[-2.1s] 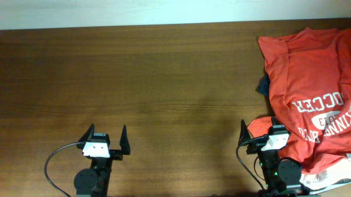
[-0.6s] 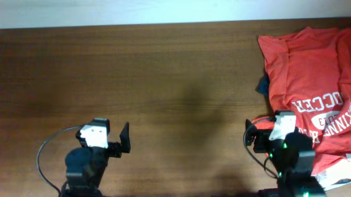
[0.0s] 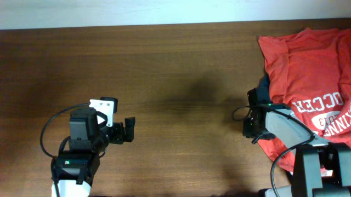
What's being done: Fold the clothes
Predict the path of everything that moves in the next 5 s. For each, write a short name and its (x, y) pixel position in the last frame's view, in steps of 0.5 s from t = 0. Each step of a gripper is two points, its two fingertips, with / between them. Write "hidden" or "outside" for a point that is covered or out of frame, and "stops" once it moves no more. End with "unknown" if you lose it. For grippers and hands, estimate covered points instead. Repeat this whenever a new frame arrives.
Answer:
red soccer T-shirt: (314, 97) (312, 86) (269, 92) (226, 89) (184, 86) (177, 85) (171, 84) (156, 82) (156, 82) (155, 83) (148, 90)
robot's left gripper: (106, 117)/(134, 120) (106, 115)/(133, 118) (108, 113)/(135, 116) (170, 123)/(189, 121) (91, 66)/(92, 65) (115, 119)/(137, 110) (74, 91)/(76, 89) (140, 145)/(158, 128) (143, 137)/(151, 129) (150, 135)/(150, 135) (86, 143)/(86, 143)
robot's right gripper: (251, 134)/(261, 135) (250, 90)/(250, 90) (158, 106)/(180, 93) (243, 99)/(271, 104) (247, 101)/(276, 104) (248, 103)/(277, 107) (249, 103)/(278, 107) (249, 103)/(278, 107) (249, 104)/(278, 107) (249, 103)/(278, 107) (227, 96)/(246, 99)

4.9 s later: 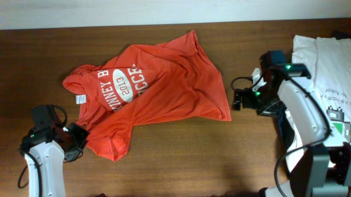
red soccer T-shirt: (148, 90) (149, 90) (148, 98) (147, 106) (142, 106) (141, 106) (141, 106) (141, 106) (141, 106) (141, 106) (144, 107)
robot's left gripper: (85, 142)/(85, 142) (87, 145)/(87, 145) (85, 146)/(85, 146) (85, 144)/(85, 144) (84, 144)/(84, 144) (84, 143)/(84, 143) (84, 143)/(84, 143) (84, 144)/(84, 143) (83, 145)/(85, 143) (81, 150)/(87, 143) (81, 150)/(87, 143)
robot's right gripper: (232, 108)/(256, 113) (217, 86)/(218, 86) (219, 81)/(241, 81) (236, 85)/(236, 85) (214, 76)/(229, 77) (220, 106)/(233, 109) (227, 88)/(235, 91) (218, 78)/(225, 81) (225, 94)/(235, 99) (226, 93)/(233, 97) (238, 102)/(238, 102)

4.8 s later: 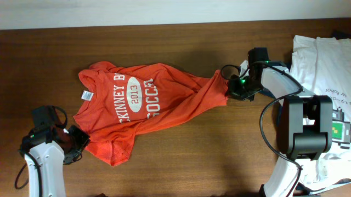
red soccer T-shirt: (141, 106) (149, 108) (154, 108) (154, 108) (158, 99) (166, 83) (170, 76) (173, 76) (173, 94) (174, 89) (174, 89)
robot's left gripper: (81, 150)/(87, 143) (80, 160)/(94, 143) (98, 151)/(112, 138) (108, 146)/(112, 142) (78, 100)/(78, 100) outside outside (107, 117)/(107, 117) (88, 151)/(88, 151) (98, 101)/(98, 101) (93, 102)/(110, 90)
robot's right gripper: (226, 95)/(228, 96) (263, 114)/(263, 114) (263, 113)/(263, 113) (263, 113)/(263, 113) (276, 83)/(276, 83) outside outside (270, 114)/(270, 114) (278, 137)/(278, 138) (268, 89)/(268, 89) (253, 96)/(262, 100)

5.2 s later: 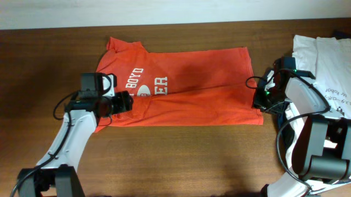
red soccer T-shirt: (174, 89) (174, 89) (174, 89) (174, 89) (174, 92) (170, 106) (170, 106) (170, 106) (170, 107) (169, 113) (169, 119)
robot's left gripper: (116, 104)/(132, 100) (119, 118)/(129, 117) (87, 142)/(98, 134) (82, 142)/(97, 131) (88, 133)/(88, 133) (72, 147)/(84, 135) (95, 52)/(113, 46) (112, 59)/(112, 59) (112, 73)/(112, 73) (104, 83)/(104, 83) (98, 132)/(98, 132)
robot's right gripper: (252, 107)/(260, 110) (252, 107)/(260, 110) (253, 114)/(260, 116) (258, 117)/(258, 117) (258, 118)/(258, 118) (257, 122)/(266, 125) (254, 96)/(270, 102) (254, 84)/(270, 88) (235, 59)/(243, 60) (255, 80)/(255, 80) (263, 112)/(264, 112)

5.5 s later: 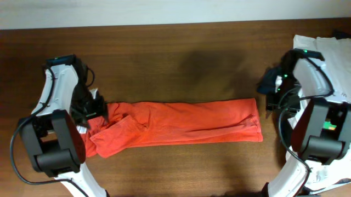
red soccer T-shirt: (169, 124) (170, 124) (171, 124) (172, 124) (169, 124) (169, 124) (167, 125) (166, 125) (163, 125) stops
robot's left gripper: (92, 130)/(109, 124) (121, 117)/(131, 116) (130, 113)/(130, 113) (127, 104)/(139, 107) (105, 137)/(117, 134) (101, 120)/(102, 120) (80, 135)/(99, 128) (77, 129)/(97, 117) stops
robot's right gripper: (266, 118)/(279, 120) (265, 116)/(277, 120) (265, 116)/(277, 119) (264, 116)/(277, 119) (263, 116)/(278, 120) (263, 116)/(279, 120) (257, 117)/(275, 120) (249, 129)/(250, 129) (226, 114)/(226, 114) (198, 123)/(199, 122) (209, 109)/(220, 106)

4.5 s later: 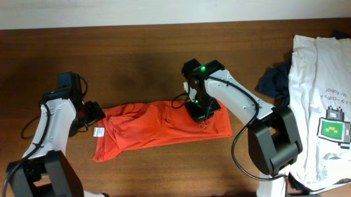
red soccer T-shirt: (160, 125) (161, 125) (161, 125) (160, 125) (160, 125) (160, 125) (159, 125) (159, 125) (155, 125) (135, 122) (133, 121)
robot's left gripper: (78, 131)/(99, 119) (78, 131)/(99, 119) (78, 131)/(99, 119) (78, 131)/(100, 119) (79, 132)/(100, 120) (79, 132)/(101, 120) (79, 132)/(101, 120) (85, 130)/(110, 119) (115, 132)/(122, 131) (62, 120)/(63, 119) (137, 112)/(139, 112)
robot's right gripper: (198, 123)/(199, 122) (209, 109)/(220, 106) (203, 115)/(204, 115) (177, 118)/(186, 114) (185, 135)/(194, 130) (185, 134)/(191, 131) (180, 129)/(181, 129) (189, 115)/(200, 112) (213, 105)/(229, 104) (233, 99)/(250, 99) (233, 99)/(250, 99)

